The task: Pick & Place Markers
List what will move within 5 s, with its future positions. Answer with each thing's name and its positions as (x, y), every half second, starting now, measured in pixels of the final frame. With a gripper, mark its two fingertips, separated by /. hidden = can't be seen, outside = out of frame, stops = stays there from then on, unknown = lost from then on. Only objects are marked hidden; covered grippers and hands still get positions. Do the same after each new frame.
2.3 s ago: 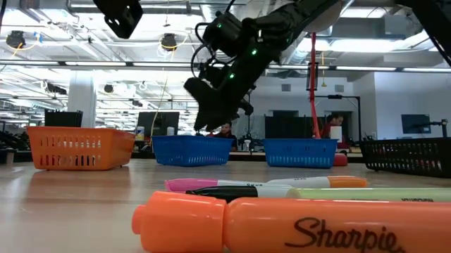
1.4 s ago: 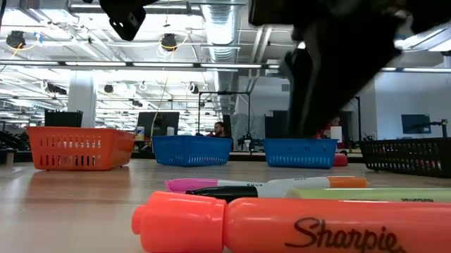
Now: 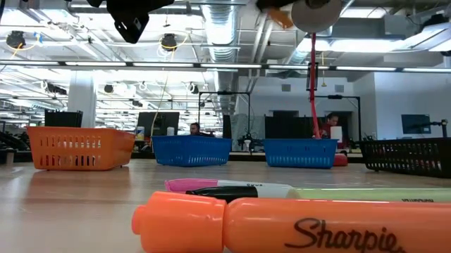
white marker with orange cap: (271, 8) (226, 8) hidden hidden hidden hidden hidden hidden hidden hidden hidden
robot's left gripper: outside (178, 0)/outside outside outside outside (178, 6)/(177, 2) (181, 11)/(181, 8) (194, 97)/(196, 95) (189, 129)/(196, 126) (191, 66)/(193, 54) (174, 87)/(174, 78)
robot's right gripper: (259, 19)/(260, 20) outside/(221, 0) outside outside outside outside (171, 75)/(186, 87) (211, 133)/(228, 139) (226, 129)/(235, 142) (225, 120)/(228, 132) (229, 180)/(229, 178)

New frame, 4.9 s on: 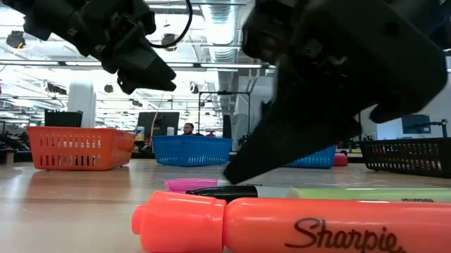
white marker with pink cap: (230, 188) (228, 188) (212, 153) (206, 109) (209, 126) hidden hidden hidden hidden hidden hidden
white marker with black cap: (275, 195) (303, 203) (304, 204) (304, 204) (304, 204) (304, 204) (304, 204) (304, 204) hidden hidden hidden
robot's left gripper: (174, 87)/(174, 77) (177, 83)/(176, 72) (177, 81)/(177, 71) (179, 78)/(179, 66) (179, 78)/(179, 66) (175, 68)/(174, 54) (200, 30)/outside (238, 152)/(226, 140) (280, 159)/(276, 150) (276, 202)/(272, 210) (239, 109)/(231, 97)
robot's right gripper: (231, 171)/(232, 170) (232, 195)/(232, 190) (214, 176)/(215, 175) (201, 101)/(204, 101) (195, 120)/(201, 121) (213, 81)/(223, 90) outside/(342, 19) outside outside outside outside

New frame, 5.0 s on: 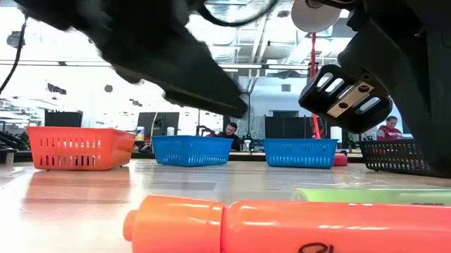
white marker with black cap: hidden hidden hidden hidden hidden hidden (92, 230) (103, 214) (132, 173) (161, 132) hidden
orange Sharpie highlighter: (292, 230) (292, 230) (292, 230) (293, 225) (302, 202) (310, 180) (316, 166) stops
yellow Sharpie highlighter: (376, 199) (376, 199) (376, 199) (375, 197) (366, 185) (357, 174) (350, 167) (345, 167) stops
robot's left gripper: (249, 115)/(244, 104) (147, 121)/(78, 96) (171, 82)/(119, 47) (173, 82)/(122, 47) (184, 87)/(145, 53) (125, 147)/(67, 131) (116, 174)/(42, 161) (138, 219)/(83, 227) (191, 165)/(188, 166) (181, 92)/(182, 92) (184, 119)/(186, 120)
robot's right gripper: outside outside outside outside (195, 196)/(195, 196) (228, 52)/(228, 52) (245, 61)/(245, 61) (251, 73)/(251, 73) (246, 78)/(246, 78) (247, 80)/(247, 80) (249, 81)/(249, 81)

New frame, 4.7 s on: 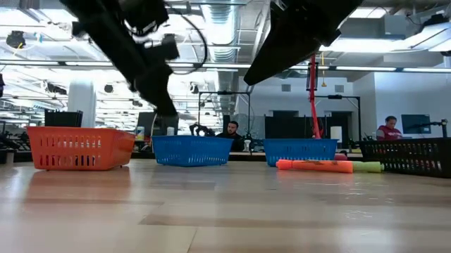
orange Sharpie highlighter: (314, 166) (315, 166) (315, 166) (315, 166) (314, 167) (310, 166) (301, 153) (297, 120) hidden hidden hidden
yellow Sharpie highlighter: (345, 167) (345, 167) (345, 167) (345, 167) (345, 167) (345, 167) (345, 167) (345, 167) (345, 167) (372, 174) (406, 183)
blue plastic basket: (300, 153) (300, 153) (300, 153) (300, 153) (300, 153) (300, 153) (300, 153) (300, 153) (300, 153) (309, 153) (321, 153)
robot's left gripper: (174, 112)/(175, 113) (184, 119)/(187, 120) (191, 112)/(194, 111) (177, 97)/(174, 92) (170, 91)/(164, 87) (171, 90)/(165, 85) (171, 90)/(165, 85) (171, 90)/(165, 85) (171, 90)/(165, 85) (172, 89)/(166, 84) (176, 89)/(171, 84)
robot's right gripper: (249, 81)/(249, 81) (250, 81)/(250, 81) (269, 116)/(272, 113) (303, 156)/(309, 150) (308, 168)/(313, 163) (299, 169)/(302, 166) (289, 158)/(292, 156) (286, 117)/(289, 114) (294, 140)/(302, 133) (350, 143)/(351, 132) (364, 116)/(364, 111)

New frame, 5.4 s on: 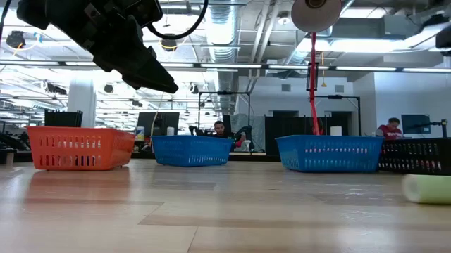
yellow Sharpie highlighter: (433, 190) hidden (432, 186) (412, 175) hidden hidden hidden hidden hidden hidden hidden
robot's left gripper: (175, 89)/(171, 83) (177, 88)/(172, 82) (177, 87)/(173, 81) (178, 85)/(174, 79) (179, 85)/(174, 79) (179, 84)/(175, 78) (151, 12)/(147, 1) (112, 35)/(109, 28) (105, 17)/(102, 10) (110, 46)/(107, 40) (108, 43)/(104, 37)
robot's right gripper: outside outside outside (395, 162)/(390, 160) (321, 115)/(322, 111) (322, 129)/(324, 119) (323, 33)/(320, 31) outside (372, 6)/(357, 23) (368, 40)/(355, 53) (354, 57)/(348, 66)

